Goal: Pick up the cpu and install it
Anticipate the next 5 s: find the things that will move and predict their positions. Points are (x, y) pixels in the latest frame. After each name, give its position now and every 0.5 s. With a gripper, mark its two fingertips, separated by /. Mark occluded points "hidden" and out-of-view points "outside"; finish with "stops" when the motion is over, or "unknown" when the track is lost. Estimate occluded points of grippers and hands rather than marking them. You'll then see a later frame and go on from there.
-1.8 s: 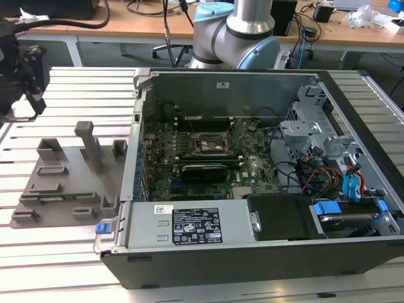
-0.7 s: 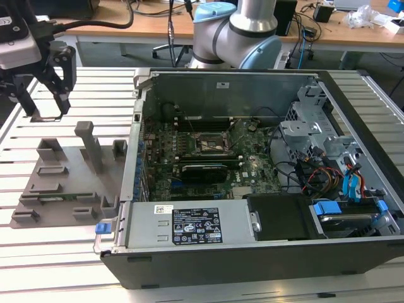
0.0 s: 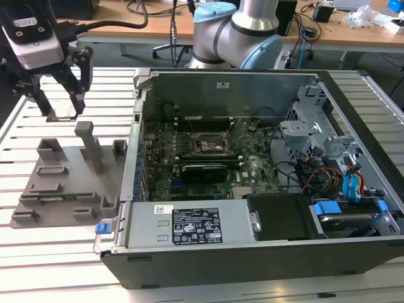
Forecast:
silver square CPU: (62, 110) (72, 110) (82, 110) (92, 110) (104, 110) (118, 110) (131, 110) (140, 110) (149, 110) (159, 110) (167, 110)
gripper: (79, 113)/(51, 114) (91, 113)/(63, 114) (100, 113)/(72, 114) (109, 113)/(81, 114) (120, 112)/(92, 114) (140, 112)/(112, 114) (146, 112)/(119, 113) (154, 112)/(127, 113) (164, 112)/(137, 113) (173, 112)/(146, 113) (181, 112)/(154, 113)

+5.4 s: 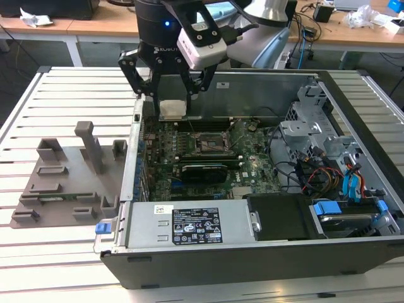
silver square CPU: (172, 110) (181, 109) (188, 109) (196, 109) (205, 109) (213, 108) (222, 108) (231, 108) (240, 107) (244, 107) (245, 106)
gripper: (186, 112)/(160, 113) (195, 112)/(168, 113) (202, 112)/(175, 113) (210, 111)/(184, 112) (217, 111)/(191, 112) (225, 111)/(199, 112) (233, 110)/(207, 111) (241, 110)/(216, 111) (249, 109)/(224, 110) (259, 109)/(235, 110) (265, 108)/(241, 109)

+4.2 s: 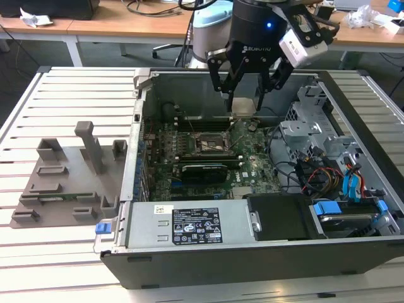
silver square CPU: (244, 107) (244, 107) (245, 106) (245, 106) (243, 105) (240, 105) (237, 104) (235, 106) (234, 107) stops
gripper: (254, 109)/(229, 110) (263, 109)/(238, 110) (264, 108)/(240, 109) (258, 108)/(234, 108) (252, 107)/(229, 108) (249, 106)/(227, 107) (247, 107)/(224, 107) (245, 108)/(223, 109) (243, 109)/(222, 110) stops

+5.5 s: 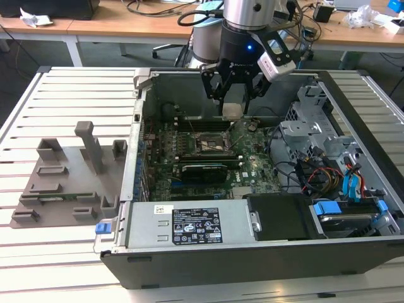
silver square CPU: (232, 111) (232, 114) (227, 114) (223, 114) (221, 116) (220, 117) (220, 119) (219, 121) stops
gripper: (242, 114)/(221, 114) (241, 115)/(220, 116) (235, 115)/(215, 116) (231, 116)/(210, 117) (230, 118)/(210, 119) (229, 119)/(209, 120) (229, 121)/(209, 122) stops

